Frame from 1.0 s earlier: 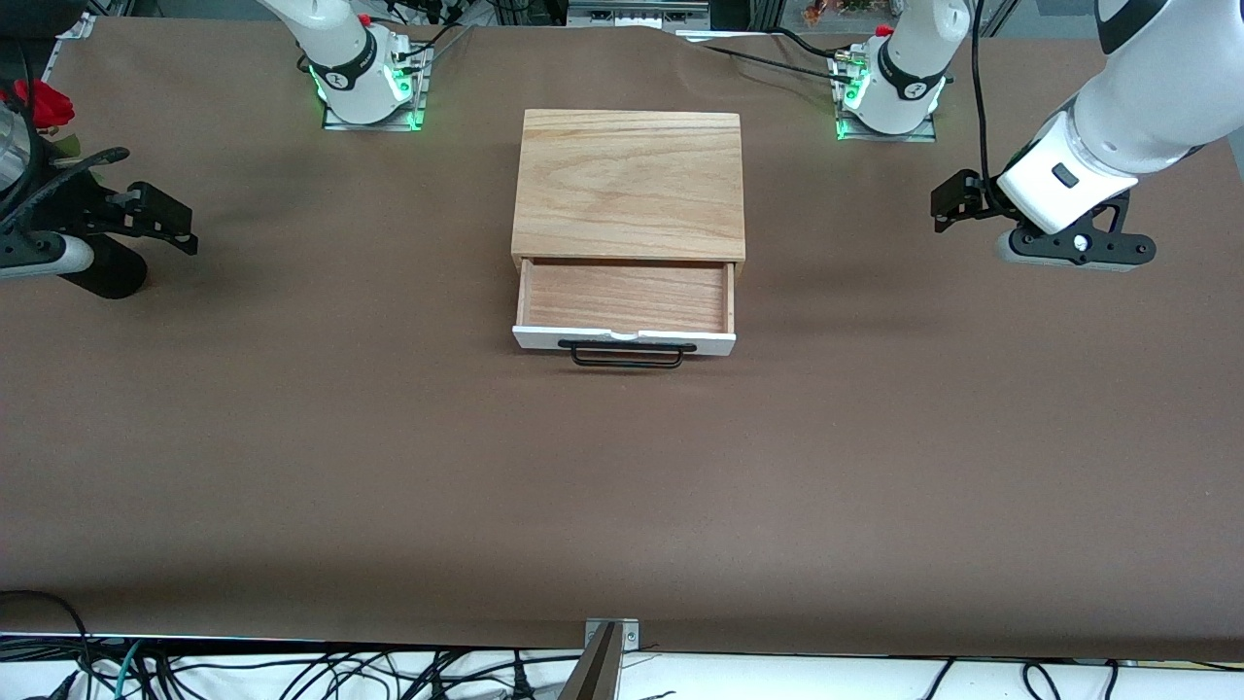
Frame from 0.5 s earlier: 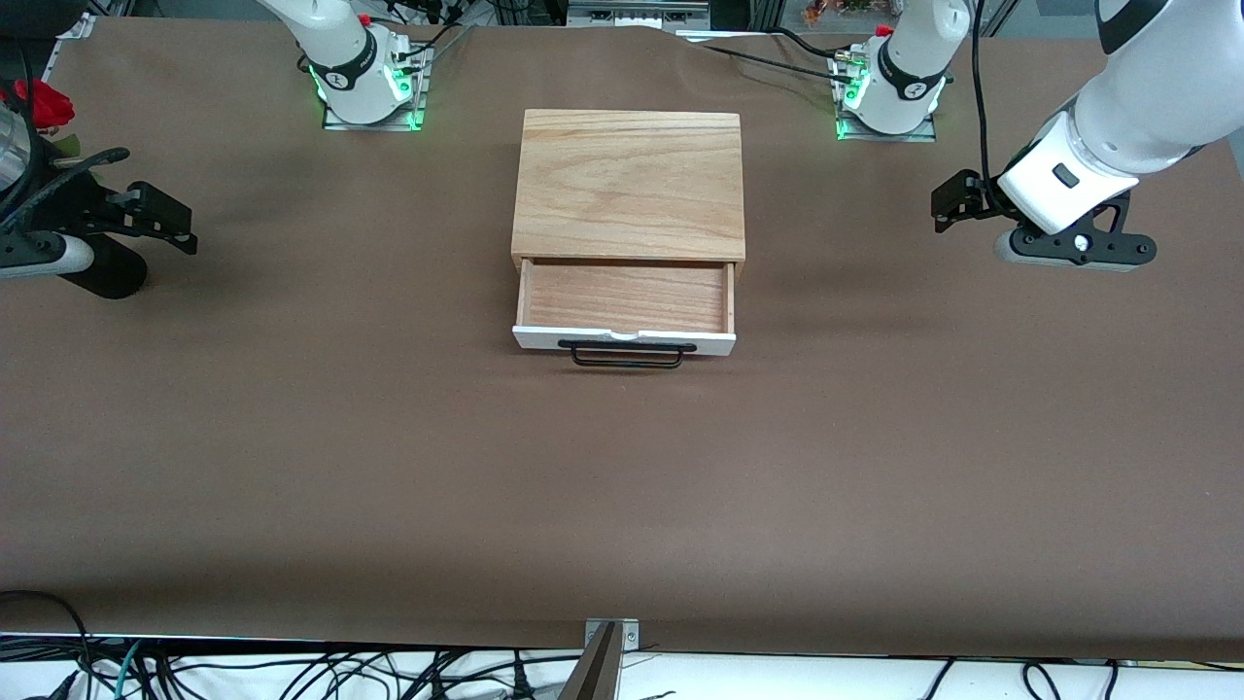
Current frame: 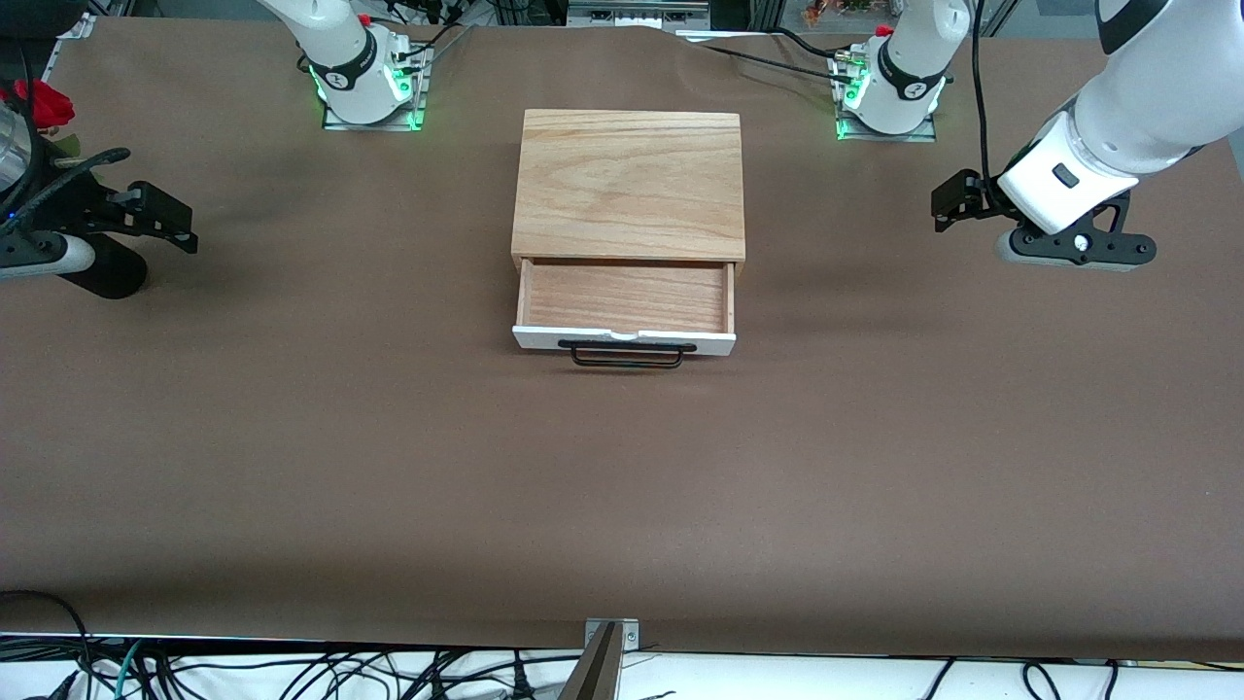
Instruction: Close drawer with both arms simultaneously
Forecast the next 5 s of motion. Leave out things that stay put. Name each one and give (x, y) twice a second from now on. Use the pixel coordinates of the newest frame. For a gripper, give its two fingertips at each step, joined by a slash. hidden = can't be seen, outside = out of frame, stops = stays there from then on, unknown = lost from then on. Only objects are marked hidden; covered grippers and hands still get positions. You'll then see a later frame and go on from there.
robot's left gripper: (939, 225)/(1014, 231) (939, 224)/(1014, 230) (939, 224)/(1014, 230) (939, 224)/(1014, 230) (940, 224)/(1015, 230) (852, 241)/(912, 254) (721, 337)/(767, 342) (665, 357)/(708, 370) (659, 352)/(699, 367) (652, 345)/(692, 360) (652, 343)/(692, 358)
robot's right gripper: (117, 254)/(197, 246) (119, 252)/(198, 243) (123, 252)/(203, 243) (136, 253)/(214, 244) (138, 255)/(216, 245) (214, 279)/(282, 264) (366, 334)/(417, 321) (448, 381)/(490, 375) (535, 389)/(577, 383) (541, 374)/(582, 365) (537, 352)/(577, 343)

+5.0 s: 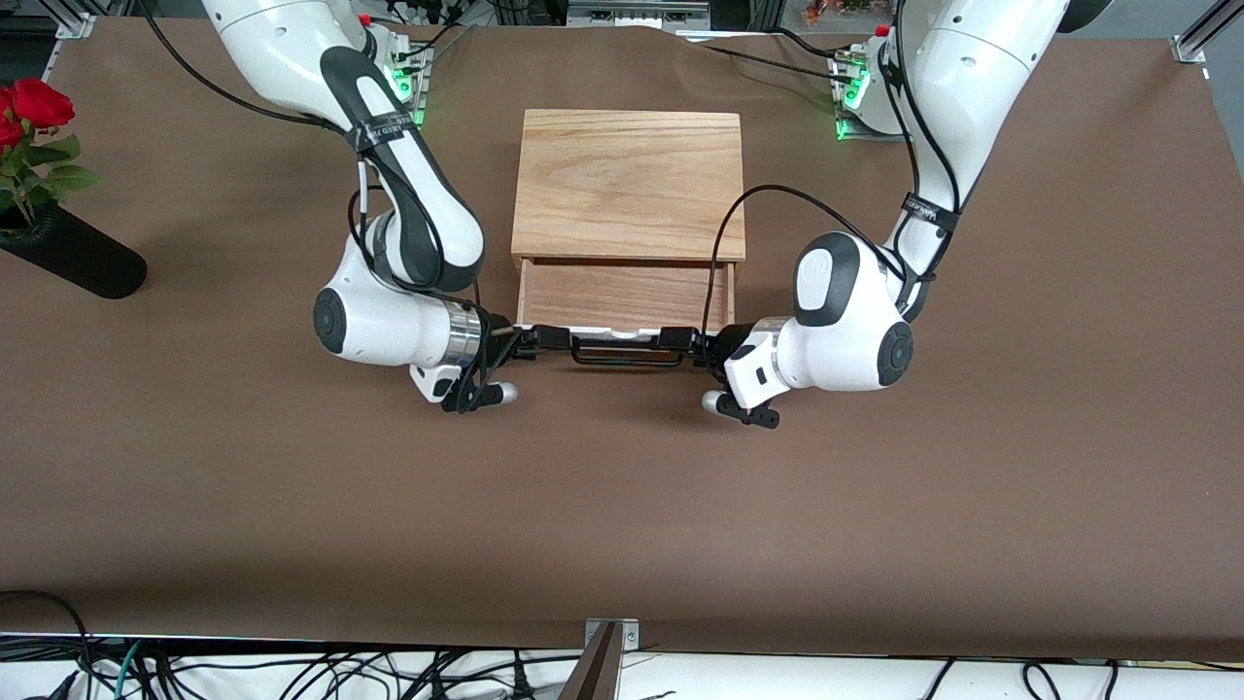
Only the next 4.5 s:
wooden drawer with white front and black handle: (626, 305) (626, 286) (628, 263) (629, 249) stops
robot's left gripper: (652, 342)/(692, 358) (654, 322)/(692, 337) (658, 294)/(696, 310) (662, 278)/(700, 292) (664, 271)/(703, 282) (679, 281)/(720, 294) (802, 331)/(859, 355) (909, 343)/(982, 362) (986, 250)/(1062, 261) (979, 245)/(1053, 254)
robot's right gripper: (537, 352)/(577, 343) (538, 330)/(578, 321) (541, 307)/(582, 296) (542, 289)/(583, 278) (544, 281)/(585, 269) (544, 281)/(585, 269) (499, 283)/(541, 272) (312, 325)/(368, 313) (217, 295)/(288, 282) (154, 263)/(232, 256)

